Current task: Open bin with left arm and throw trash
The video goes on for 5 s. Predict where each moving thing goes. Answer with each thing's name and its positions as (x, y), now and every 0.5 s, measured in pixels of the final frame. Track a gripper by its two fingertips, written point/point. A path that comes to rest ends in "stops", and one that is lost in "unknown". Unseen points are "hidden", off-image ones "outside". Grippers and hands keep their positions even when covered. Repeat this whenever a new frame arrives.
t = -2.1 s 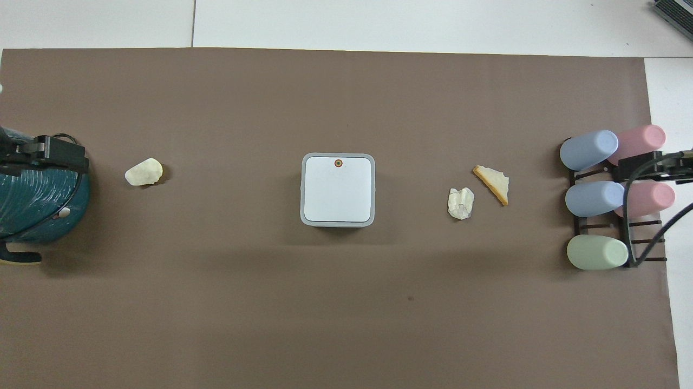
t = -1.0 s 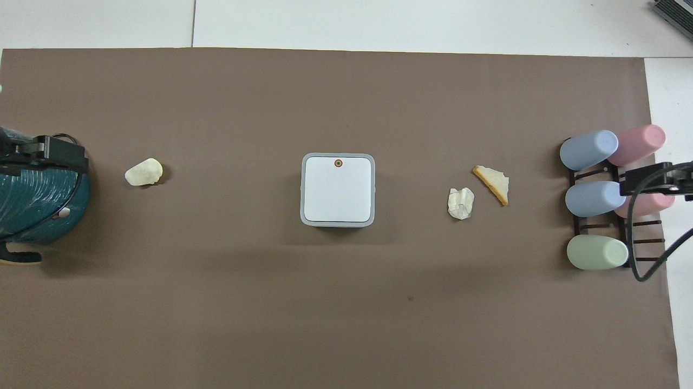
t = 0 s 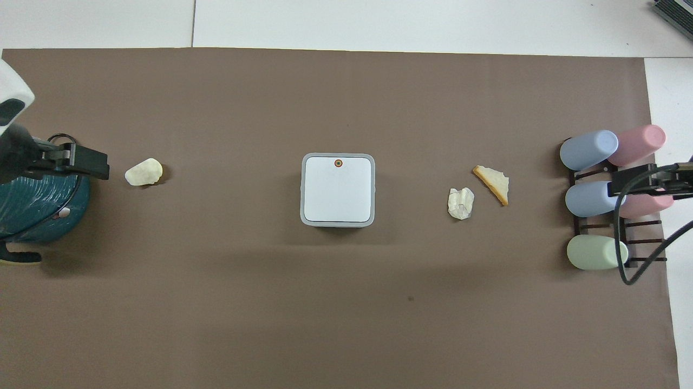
white bin lid: (338, 189) (338, 189) (338, 189) (338, 189) (338, 189) (338, 189) (338, 189) (338, 189) (338, 191) (338, 213) (338, 213)
triangular bread piece: (494, 184) (494, 184) (494, 184) (494, 184) (494, 184) (494, 184) (493, 183) (493, 181) (496, 175) (507, 160) (459, 153)
robot's left gripper: (109, 174)/(47, 174) (213, 183)/(155, 186) (292, 173)/(254, 176) (306, 151)/(304, 152) (335, 156)/(334, 156) (345, 158)/(344, 158) (346, 160)/(346, 160) (346, 159)/(346, 160) (346, 158)/(345, 158) (304, 147)/(303, 147) (221, 119)/(219, 120)
robot's right gripper: (676, 191)/(614, 189) (670, 191)/(610, 191) (632, 177)/(578, 182) (573, 167)/(530, 178) (522, 166)/(487, 181) (521, 177)/(487, 191) (510, 182)/(490, 191) (503, 183)/(494, 187) (511, 173)/(505, 175) (524, 164)/(517, 166) (464, 162)/(457, 162)

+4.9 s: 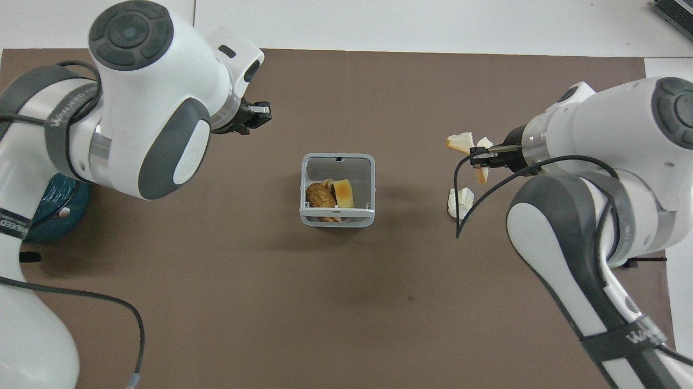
triangular bread piece: (472, 152) (412, 154) (367, 162) (335, 180) (339, 186) stops
cream oblong lump: hidden (144, 172) (144, 172) (144, 172) (144, 172) (143, 171) (164, 163) (249, 156) (314, 174) (331, 182) (335, 183)
robot's left gripper: (241, 125)/(241, 125) (164, 111)/(140, 109) (162, 136)/(124, 127) (166, 161)/(134, 146) (155, 172)/(125, 154) (149, 170)/(139, 164) (159, 147)/(154, 144) (257, 150)/(253, 150) (327, 166)/(323, 166) (349, 167)/(317, 169) (316, 147)/(271, 152)
robot's right gripper: (483, 161)/(475, 161) (400, 167)/(392, 166) (361, 175)/(354, 175) (349, 187)/(343, 188) (364, 184)/(332, 189) (380, 171)/(337, 177) (463, 152)/(420, 153) (484, 180)/(445, 181) (483, 197)/(451, 198) (473, 202)/(455, 202) (463, 198)/(463, 198)

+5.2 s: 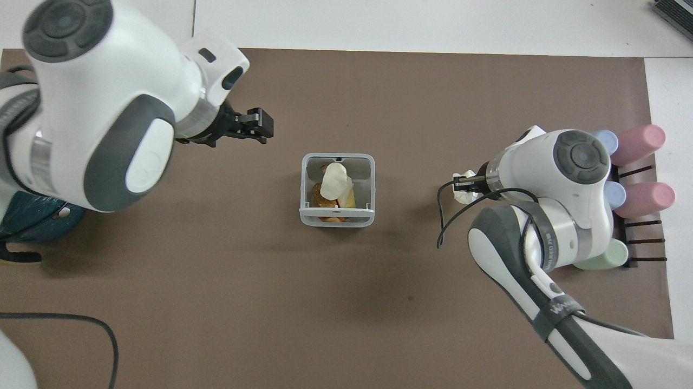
crumpled white paper: (467, 187) (454, 161) (380, 176) (334, 187) (331, 190) (332, 188) stops
robot's left gripper: (265, 135)/(219, 139) (125, 152)/(73, 150) (86, 170)/(29, 164) (98, 177)/(42, 171) (95, 176)/(36, 169) (95, 164)/(34, 157) stops
robot's right gripper: (468, 188)/(468, 188) (454, 161)/(453, 161) (368, 176)/(367, 176) (340, 186)/(339, 185) (341, 187)/(334, 186) (358, 181)/(317, 177) (434, 141)/(386, 134) (548, 128)/(496, 123) (657, 160)/(597, 154) (687, 185)/(625, 180) (672, 191)/(610, 188)

